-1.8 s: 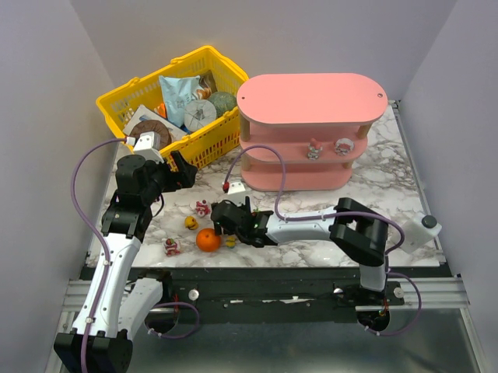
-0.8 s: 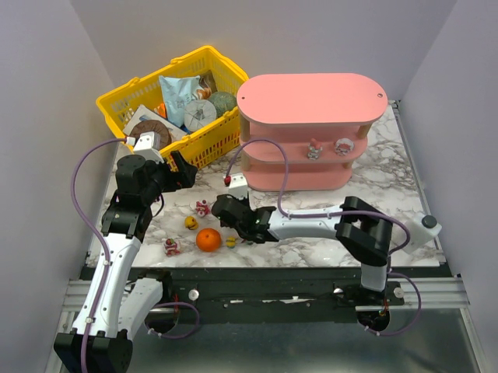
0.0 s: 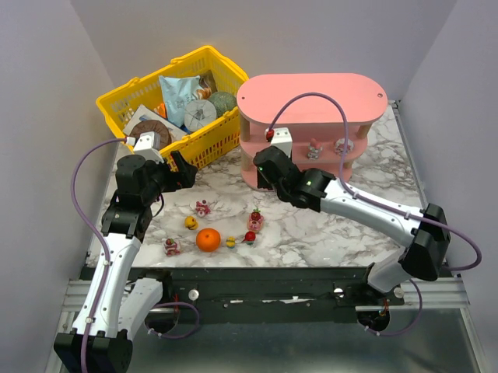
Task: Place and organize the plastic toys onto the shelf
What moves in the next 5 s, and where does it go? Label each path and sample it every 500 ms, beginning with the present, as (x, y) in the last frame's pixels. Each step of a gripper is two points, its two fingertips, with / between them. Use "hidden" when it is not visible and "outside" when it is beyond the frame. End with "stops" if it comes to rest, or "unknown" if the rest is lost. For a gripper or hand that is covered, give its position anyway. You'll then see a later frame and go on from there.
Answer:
robot's right gripper: (260, 174)/(275, 172) (265, 164)/(280, 163) (265, 154)/(280, 152) (264, 154)/(278, 152) (262, 153)/(280, 151) (261, 153)/(284, 150) (275, 157)/(300, 153) (300, 155)/(326, 155) (303, 154)/(329, 154) (306, 144)/(331, 144) (304, 144)/(326, 144)

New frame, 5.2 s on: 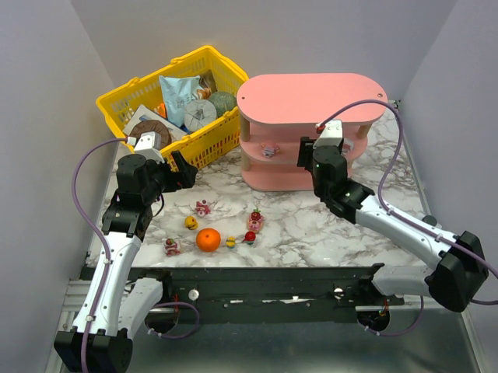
robot's right gripper: (304, 145)/(324, 145) (304, 146)/(319, 146) (299, 145)/(314, 145) (296, 146)/(320, 146) (299, 148)/(325, 147) (306, 188)/(328, 184) (295, 211)/(313, 206) (285, 213)/(302, 207) (280, 211)/(297, 205) (278, 209)/(295, 203) (273, 217)/(290, 208)

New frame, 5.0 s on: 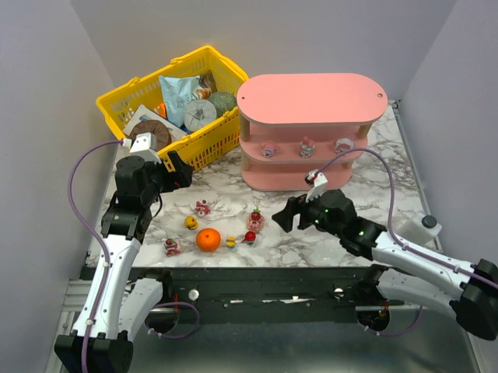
pink toy with strawberry top: (255, 221) (255, 221) (255, 221) hidden hidden hidden hidden hidden hidden hidden (327, 184)
robot's right gripper: (273, 217)/(290, 208) (251, 218)/(272, 215) (244, 218)/(264, 217) (248, 219)/(261, 219) (271, 222)/(283, 224) (285, 227)/(307, 233) (286, 232)/(303, 235) (291, 232)/(304, 235) (316, 205)/(328, 211) (325, 190)/(335, 197) (323, 186)/(332, 194)

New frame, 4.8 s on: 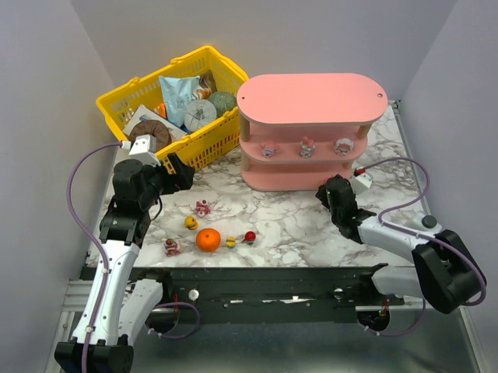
pink toy with strawberry top: (326, 185) (328, 182) (327, 180) (326, 178) (324, 177) (324, 177) (324, 177) (324, 177) (325, 175) stops
robot's right gripper: (322, 187)/(332, 194) (324, 185)/(333, 192) (321, 180)/(331, 186) (319, 178)/(332, 186) (319, 174)/(334, 184) (326, 184)/(335, 192) (323, 185)/(331, 192) (322, 180)/(333, 190) (323, 179)/(332, 187) (328, 175)/(336, 182) (328, 171)/(339, 181)

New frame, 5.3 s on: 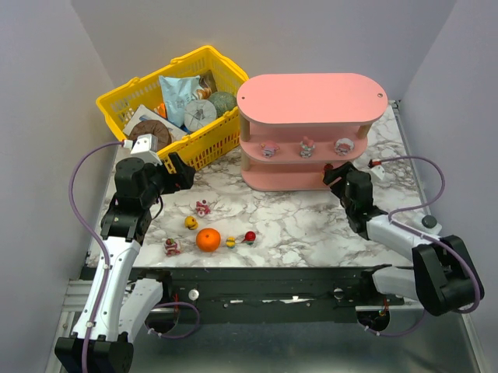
robot's left gripper: (168, 171)/(193, 168) (169, 173)/(193, 170) (176, 181)/(199, 177) (199, 211)/(219, 208) (194, 208)/(213, 204) (203, 204)/(209, 204) (204, 202)/(212, 201) (202, 201)/(217, 199) (207, 198)/(218, 197) (227, 190)/(238, 189) (254, 181)/(265, 180)
robot's right gripper: (328, 171)/(340, 182) (293, 197)/(309, 203) (248, 201)/(269, 200) (257, 200)/(278, 199) (265, 203)/(286, 202) (275, 205)/(296, 205) (282, 205)/(303, 206) (284, 205)/(304, 207) (290, 203)/(310, 206) (300, 202)/(320, 205) (309, 203)/(329, 206)

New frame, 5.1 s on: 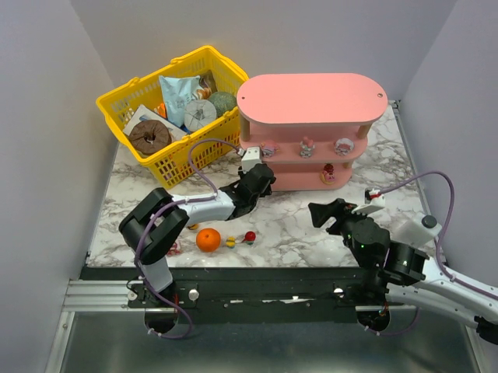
robot's left gripper: (256, 182)/(267, 181) (256, 181)/(267, 180) (254, 182)/(268, 180) (252, 182)/(269, 180) (250, 182)/(272, 179) (217, 189)/(242, 182) (168, 196)/(195, 187) (109, 199)/(131, 185) (104, 202)/(129, 189) stops
robot's right gripper: (311, 203)/(330, 207) (312, 204)/(332, 208) (313, 204)/(333, 208) (313, 204)/(333, 208) (314, 205)/(334, 209) (303, 207)/(326, 209) (228, 216)/(249, 205) (161, 243)/(175, 222) (155, 257)/(167, 239) (159, 255)/(170, 240) (167, 249)/(171, 244)

